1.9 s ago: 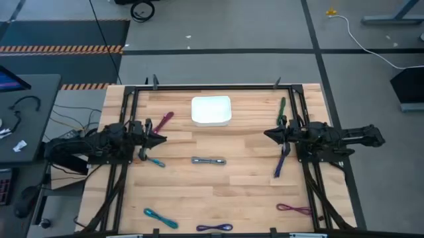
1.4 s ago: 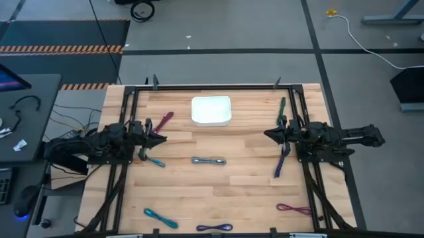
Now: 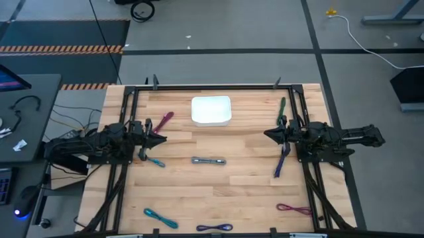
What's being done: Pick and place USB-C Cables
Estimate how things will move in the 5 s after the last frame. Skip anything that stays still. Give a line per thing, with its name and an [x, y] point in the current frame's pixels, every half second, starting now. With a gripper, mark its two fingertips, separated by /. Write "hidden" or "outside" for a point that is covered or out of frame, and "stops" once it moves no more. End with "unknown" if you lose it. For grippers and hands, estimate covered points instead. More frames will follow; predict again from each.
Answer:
gray coiled cable: [209, 161] [209, 161] [209, 161] [209, 161] [209, 161] [208, 162] [207, 164] [207, 157] [211, 137] [214, 118] [214, 106]
robot's right gripper: [263, 133]/[263, 132] [263, 133]/[263, 132] [270, 118]/[270, 118] [263, 120]/[263, 119] [226, 139]/[226, 138] [213, 152]/[212, 147] [211, 164]/[210, 154] [209, 165]/[209, 160] [211, 153]/[211, 151] [221, 113]/[222, 111] [214, 111]/[214, 110]

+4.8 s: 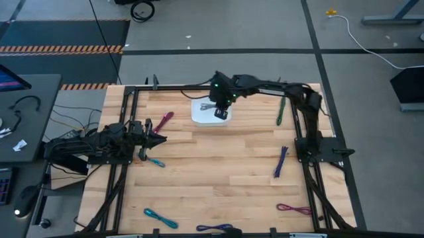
gray coiled cable: [216, 106] [212, 106] [207, 106] [204, 106] stops
navy coiled cable: [281, 162] [281, 162] [281, 162] [281, 162] [281, 162] [281, 162] [281, 162] [281, 162] hidden hidden [203, 105]
robot's right gripper: [216, 108]/[216, 107] [208, 112]/[208, 110] [204, 103]/[205, 101] [206, 104]/[207, 99] [209, 116]/[209, 111] [240, 154]/[242, 151] [267, 166]/[275, 163] [274, 165]/[284, 166] [276, 164]/[281, 163] [256, 154]/[257, 154] [212, 111]/[212, 110]

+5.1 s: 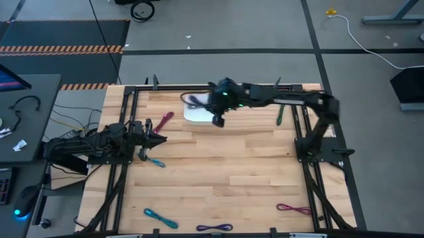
robot's left gripper: [167, 139]/[167, 140] [167, 139]/[167, 140] [167, 139]/[167, 140] [167, 139]/[167, 140] [167, 139]/[167, 140] [167, 139]/[167, 140] [156, 124]/[155, 125] [146, 110]/[146, 110] [167, 140]/[167, 140] [156, 158]/[154, 166] [156, 157]/[154, 164]
robot's right gripper: [206, 110]/[206, 109] [202, 112]/[202, 111] [210, 110]/[210, 109] [211, 110]/[212, 106] [204, 107]/[206, 102] [215, 142]/[217, 137] [234, 158]/[238, 153] [242, 156]/[245, 151] [251, 160]/[253, 154] [253, 159]/[255, 154] [255, 157]/[257, 152]

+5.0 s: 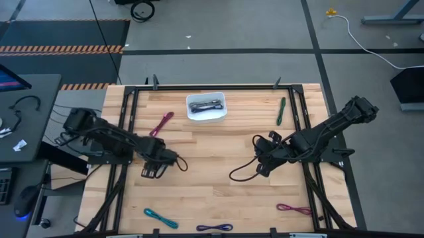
teal coiled cable: [151, 160] [148, 162] [187, 132] [203, 105] [207, 101] [208, 107] [208, 112] stops
robot's left gripper: [155, 158]/[153, 165] [152, 164]/[152, 165] [194, 141]/[194, 141] [222, 90]/[222, 90] [214, 109]/[214, 110] [209, 111]/[209, 111] [211, 108]/[212, 112] [209, 98]/[212, 106] [210, 103]/[211, 109] [178, 148]/[178, 155] [154, 155]/[159, 160]
robot's right gripper: [255, 157]/[257, 152] [255, 157]/[257, 152] [261, 143]/[264, 138] [264, 133]/[266, 129] [263, 132]/[266, 128] [263, 132]/[266, 128] [263, 132]/[266, 128] [263, 132]/[266, 129] [262, 129]/[265, 126] [257, 132]/[261, 127] [257, 135]/[260, 131]

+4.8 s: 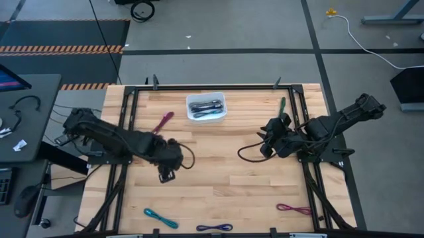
magenta coiled cable: [162, 124] [162, 124] [162, 124] [162, 125] [166, 113] [200, 107] [209, 111] [210, 110] [208, 114] [208, 116] [208, 118]
robot's left gripper: [167, 159]/[169, 165] [150, 143]/[159, 148] [154, 122]/[163, 125] [159, 125]/[162, 127] [154, 118]/[154, 119] [209, 106]/[210, 106] [208, 115]/[208, 116] [209, 104]/[210, 105] [205, 115]/[206, 115] [207, 117]/[208, 121] [211, 107]/[213, 115]

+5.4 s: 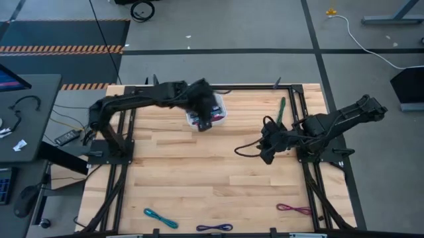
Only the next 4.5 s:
green coiled cable: [281, 111] [281, 111] [281, 111] [279, 110] [256, 104] [227, 97] [201, 106] stops
robot's left gripper: [211, 110]/[213, 117] [202, 129]/[204, 134] [203, 137]/[205, 142] [204, 137]/[206, 141] [186, 134]/[189, 138] [167, 123]/[171, 126] stops
robot's right gripper: [257, 147]/[259, 143] [279, 123]/[284, 123] [279, 113]/[287, 115] [275, 115]/[281, 116] [270, 111]/[270, 111] [220, 96]/[220, 96] [209, 106]/[209, 105] [206, 109]/[205, 107] [204, 100]/[204, 92] [209, 113]/[210, 108]

